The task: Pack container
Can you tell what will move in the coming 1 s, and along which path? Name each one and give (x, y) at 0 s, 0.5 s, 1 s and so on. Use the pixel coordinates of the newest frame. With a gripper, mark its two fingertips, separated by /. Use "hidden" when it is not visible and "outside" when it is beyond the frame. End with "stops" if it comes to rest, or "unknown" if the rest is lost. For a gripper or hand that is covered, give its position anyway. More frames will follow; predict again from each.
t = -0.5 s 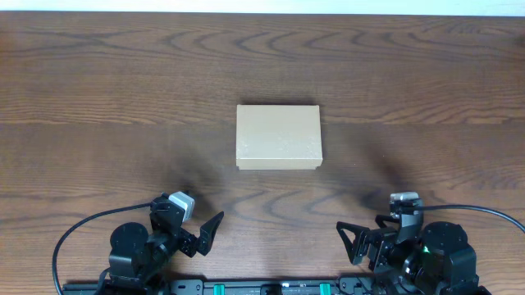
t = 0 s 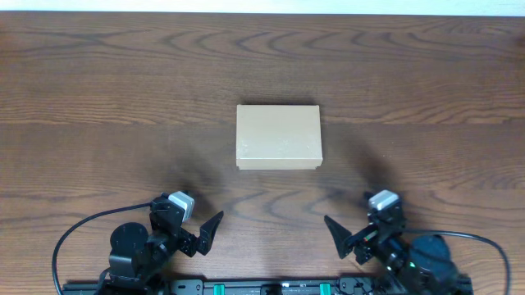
right gripper: (325, 216)/(366, 193) (315, 223)/(353, 202) (315, 223)/(353, 202)

